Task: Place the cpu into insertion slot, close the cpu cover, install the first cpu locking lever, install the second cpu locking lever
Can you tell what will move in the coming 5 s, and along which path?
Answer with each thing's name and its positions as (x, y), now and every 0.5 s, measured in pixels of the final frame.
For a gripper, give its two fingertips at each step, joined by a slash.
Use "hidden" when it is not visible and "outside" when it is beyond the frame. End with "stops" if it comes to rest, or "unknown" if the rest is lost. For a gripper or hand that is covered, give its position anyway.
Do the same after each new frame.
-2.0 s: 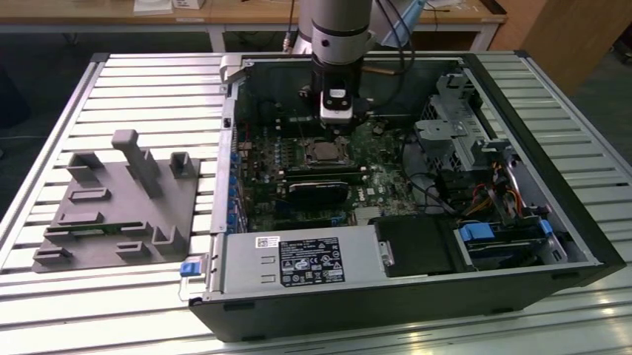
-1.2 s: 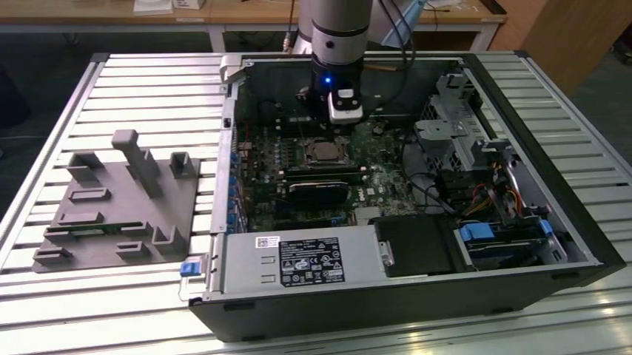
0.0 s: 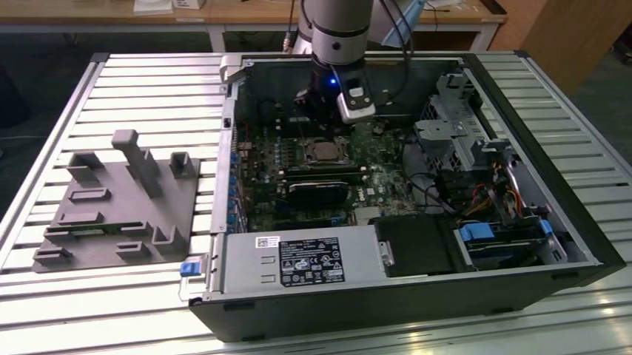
gripper: (331, 144)/(330, 144) (330, 144)/(330, 144) (331, 146)/(330, 146) (331, 148)/(331, 148) (331, 148)/(331, 148) (329, 149)/(328, 149) (325, 150)/(325, 150) (320, 152)/(320, 152) (316, 154)/(316, 154) (313, 155)/(312, 155) (312, 157)/(312, 157)

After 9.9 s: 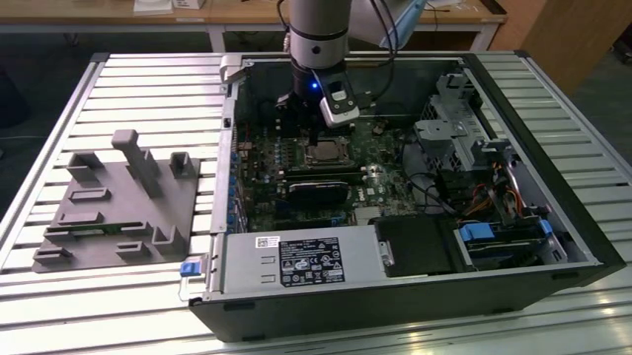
gripper: (316, 148)/(315, 148) (316, 148)/(315, 148) (320, 148)/(320, 148) (326, 148)/(326, 148) (330, 147)/(330, 147) (331, 147)/(331, 147) (331, 144)/(331, 144) stops

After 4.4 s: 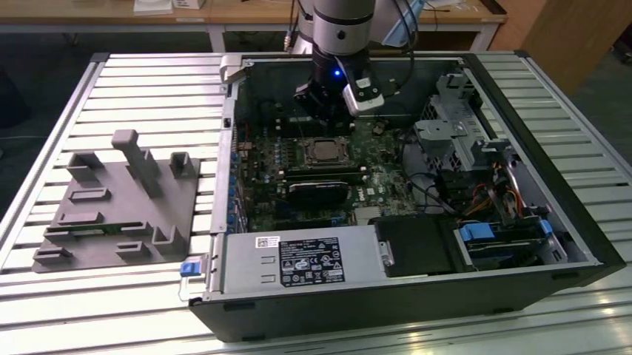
gripper: (332, 140)/(331, 140) (331, 140)/(331, 140) (329, 141)/(329, 141) (326, 141)/(326, 141) (323, 141)/(323, 141) (320, 141)/(320, 141) (316, 141)/(316, 141) (313, 142)/(312, 142) (310, 142)/(309, 142) (306, 142)/(305, 142) (302, 142)/(301, 142)

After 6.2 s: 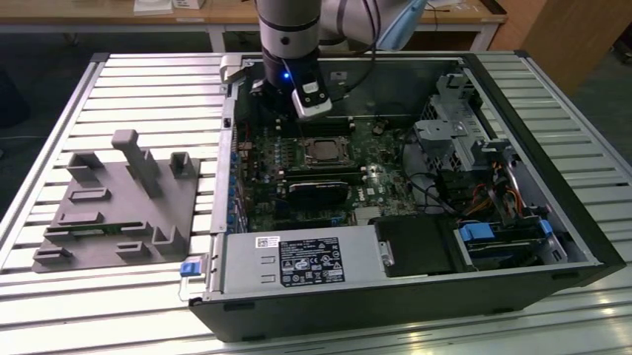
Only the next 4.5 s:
second metal cpu locking lever: (300, 128) (300, 128) (300, 128) (300, 128) (301, 128) (303, 127) (314, 130) (320, 131) stops
gripper: (294, 134)/(294, 134) (292, 130)/(292, 130) (291, 126)/(291, 126) (290, 124)/(290, 124) (292, 124)/(291, 124) (299, 123)/(298, 123) (306, 123)/(306, 123) (314, 123)/(313, 122) (322, 122)/(321, 122) (329, 122)/(329, 122)

